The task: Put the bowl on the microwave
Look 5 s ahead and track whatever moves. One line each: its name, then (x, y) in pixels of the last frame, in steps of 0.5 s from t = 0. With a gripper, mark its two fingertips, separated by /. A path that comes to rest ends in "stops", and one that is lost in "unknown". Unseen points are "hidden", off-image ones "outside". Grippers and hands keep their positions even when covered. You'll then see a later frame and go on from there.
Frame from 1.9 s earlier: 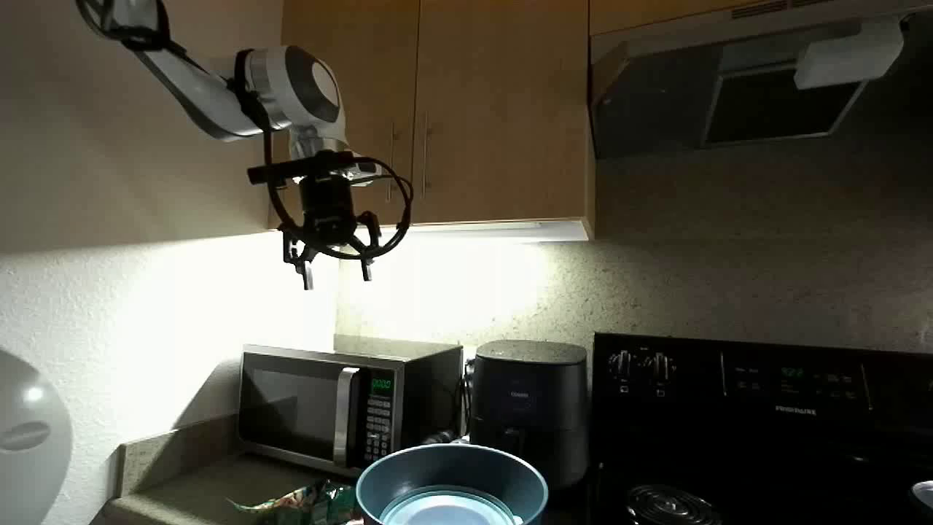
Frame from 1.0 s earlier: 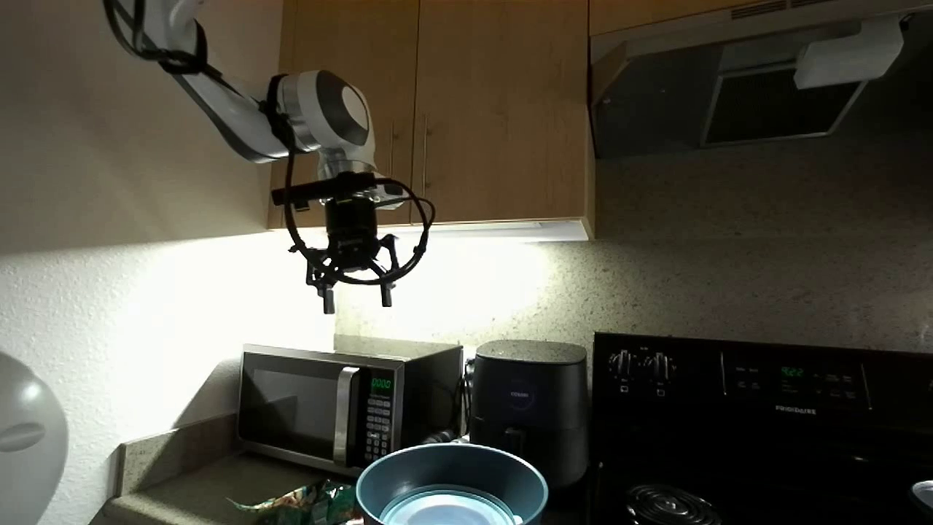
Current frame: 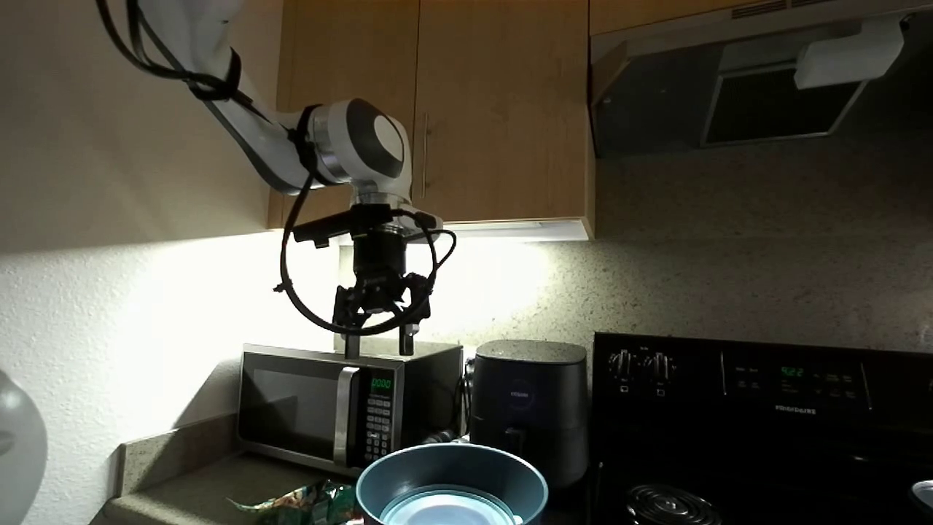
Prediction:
blue bowl: (452, 499) (452, 499) (452, 499) (452, 499) (452, 499) (452, 499) (456, 500) (462, 501) (442, 489) (425, 457) (408, 426)
gripper: (406, 356)/(357, 360) (433, 421)/(379, 418) (461, 467)/(405, 459) (462, 467)/(407, 459) (516, 498)/(465, 485) (548, 513)/(503, 501) outside outside (518, 512)/(512, 509) (478, 471)/(476, 469) (457, 427)/(455, 425)

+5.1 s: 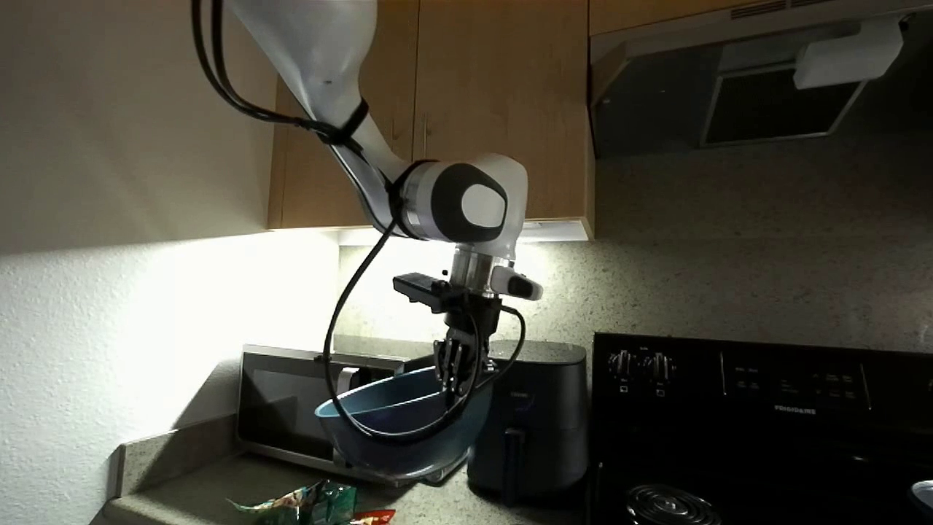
blue bowl: (405, 421) (400, 376) (404, 343) (366, 326) (360, 290) (354, 294) (348, 298) (343, 302) (355, 308) (364, 313) (361, 319)
gripper: (453, 421)/(451, 419) (445, 373)/(443, 371) (444, 352)/(442, 350) (414, 336)/(411, 334) (406, 305)/(404, 303) (399, 313)/(397, 311) (386, 304)/(385, 302) (387, 317)/(385, 315) (404, 330)/(403, 328) (405, 325)/(404, 323) (400, 309)/(387, 297)

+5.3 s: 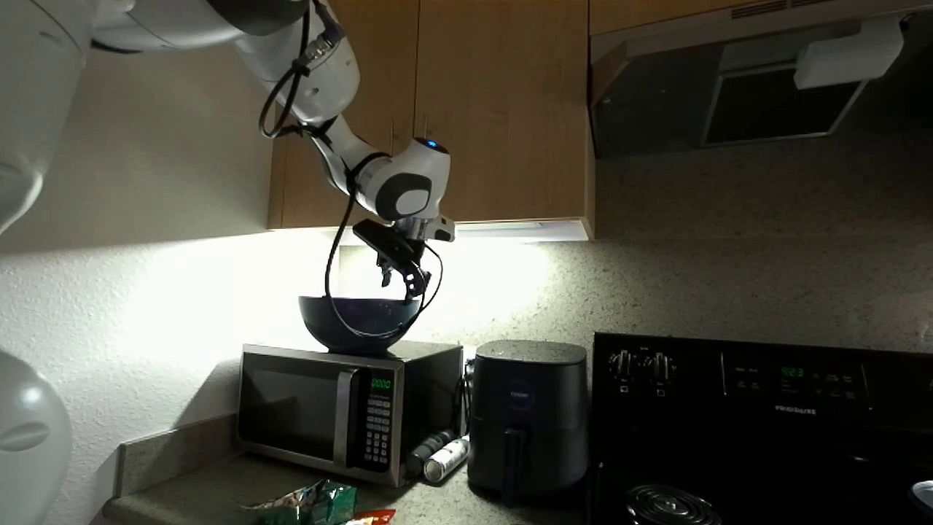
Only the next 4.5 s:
gripper: (406, 304)/(386, 288) (425, 294)/(400, 272) (433, 316)/(407, 290) (415, 329)/(389, 303) (416, 328)/(390, 302) (394, 328)/(368, 304) (391, 334)/(365, 312) (397, 329)/(369, 311) (393, 327)/(363, 312) (393, 318)/(364, 303)

